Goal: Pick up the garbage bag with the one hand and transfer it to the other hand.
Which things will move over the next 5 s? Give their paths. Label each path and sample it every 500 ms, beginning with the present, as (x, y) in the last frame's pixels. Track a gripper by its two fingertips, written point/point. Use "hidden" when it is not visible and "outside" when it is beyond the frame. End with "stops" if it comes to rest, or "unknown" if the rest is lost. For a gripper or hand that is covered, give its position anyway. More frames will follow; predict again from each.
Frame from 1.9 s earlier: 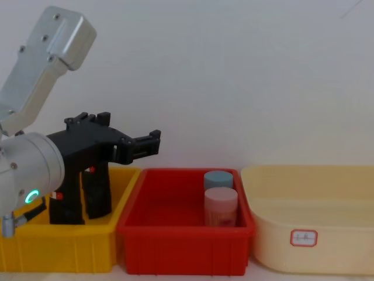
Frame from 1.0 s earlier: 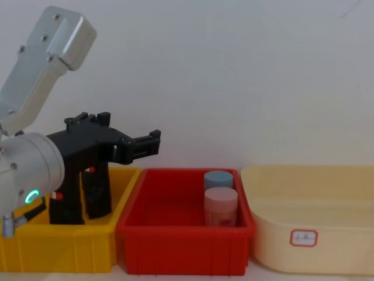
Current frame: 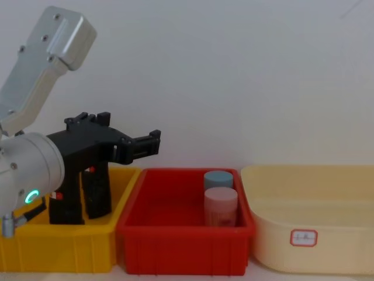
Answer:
left gripper: (156, 142)/(105, 121) (153, 140)/(101, 119) (130, 133)/(77, 115) (83, 137)/(28, 119) (67, 144)/(19, 130) (56, 154)/(12, 142) (60, 161)/(19, 151) (75, 168)/(35, 159) (91, 180)/(48, 171) (91, 196)/(51, 186) (89, 206)/(54, 195)
right gripper: outside outside outside (358, 111)/(369, 111) (349, 112)/(360, 112) (340, 113)/(352, 113) (333, 113)/(345, 113) (329, 114)/(340, 113) (330, 120)/(342, 119) (332, 125)/(343, 124) (331, 127)/(343, 126)

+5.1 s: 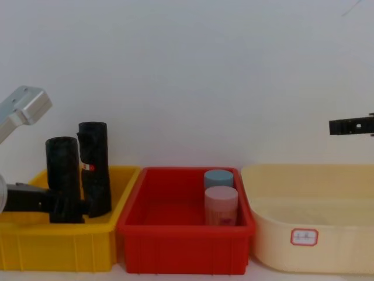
left gripper: (88, 208)/(55, 197) (80, 209)/(62, 200) stops
right gripper: (331, 128)/(342, 126) (321, 134)/(333, 132) (287, 145)/(300, 143) (259, 159)/(272, 156) (236, 164)/(250, 160) (219, 171)/(234, 166) (205, 181)/(220, 175) (194, 190)/(213, 177) (191, 194)/(212, 179) (193, 198)/(213, 184) (193, 203)/(213, 189)

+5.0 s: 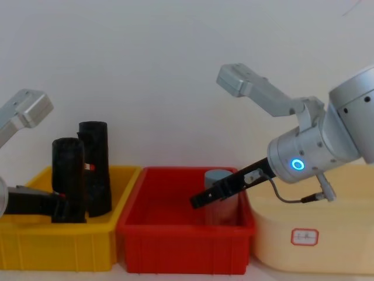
black garbage bag roll: (69, 189) (69, 189) (69, 189) (69, 189) (69, 189) (69, 189) (69, 189) (69, 189) (70, 186) (80, 151) (96, 95)
pink-lidded toothpick jar: (221, 215) (220, 215) (222, 199) (225, 178) (240, 132) (291, 81) (345, 95) (368, 151) (368, 196) (367, 211) (367, 211)
left gripper: (79, 210)/(62, 200) (79, 210)/(62, 200) (79, 210)/(62, 200) (79, 210)/(62, 200) (79, 210)/(62, 200) (79, 210)/(62, 200) (79, 210)/(62, 200) (79, 210)/(62, 200) (81, 206)/(63, 197) (92, 169)/(75, 161) (110, 109)/(93, 104)
right gripper: (193, 203)/(213, 189) (196, 203)/(210, 193) (200, 185)/(212, 176) (204, 162)/(216, 155) (219, 115)/(230, 111) (270, 64)/(281, 60) (322, 78)/(332, 75) (347, 134)/(356, 129) (347, 167)/(359, 161) (345, 180)/(359, 174) (345, 185)/(359, 178)

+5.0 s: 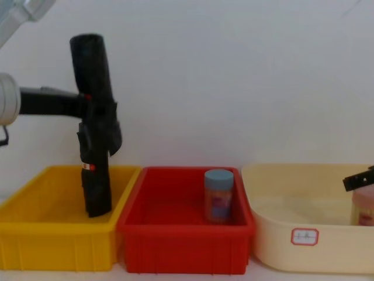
black garbage bag roll: (96, 95) (147, 85) (212, 100) (256, 103) (264, 101) (266, 99) stops
left gripper: (110, 109)/(93, 104) (160, 100)/(146, 96) (223, 111)/(211, 107) (265, 110)/(255, 108) (273, 108)/(262, 106) (274, 107)/(264, 105) stops
right gripper: (345, 185)/(359, 178) (346, 172)/(359, 167) (339, 137)/(353, 135) (333, 116)/(347, 115) (336, 119)/(349, 117) (330, 102)/(343, 102) (315, 80)/(328, 80) (293, 67)/(307, 68) (273, 66)/(290, 65) (266, 71)/(285, 68) (259, 77)/(281, 71)

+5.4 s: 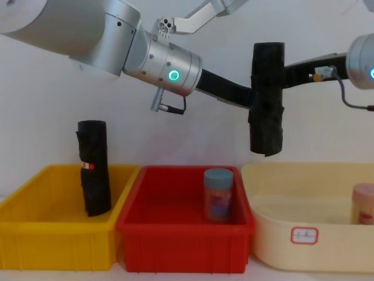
black garbage bag roll: (267, 99) (267, 99) (267, 99) (267, 99) (267, 99) (266, 99) (265, 100) (276, 95) (287, 91) (299, 86) (325, 104)
left gripper: (275, 107)/(265, 104) (275, 107)/(265, 104) (275, 107)/(265, 104) (275, 107)/(265, 104) (275, 107)/(265, 104) (275, 107)/(265, 104) (275, 107)/(265, 104) (280, 109)/(264, 104) (285, 112)/(264, 104) (290, 114)/(264, 104) (290, 114)/(264, 104)
right gripper: (253, 81)/(277, 73) (245, 75)/(273, 68) (238, 71)/(269, 64) (232, 68)/(263, 62) (228, 67)/(259, 61) (230, 66)/(255, 60) (231, 65)/(251, 60) (242, 60)/(262, 55) (253, 54)/(273, 50) (264, 49)/(283, 45) (294, 68)/(312, 63)

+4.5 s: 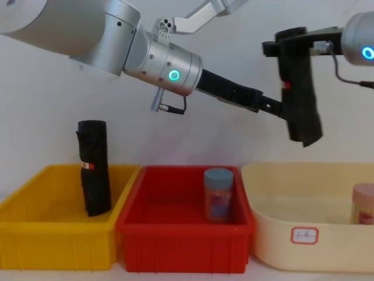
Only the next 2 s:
black garbage bag roll: (299, 86) (325, 104) (342, 119) (343, 136) (345, 164)
right gripper: (264, 49)/(283, 45) (294, 68)/(312, 63) (313, 83)/(331, 78) (316, 90)/(339, 85) (318, 90)/(355, 86)

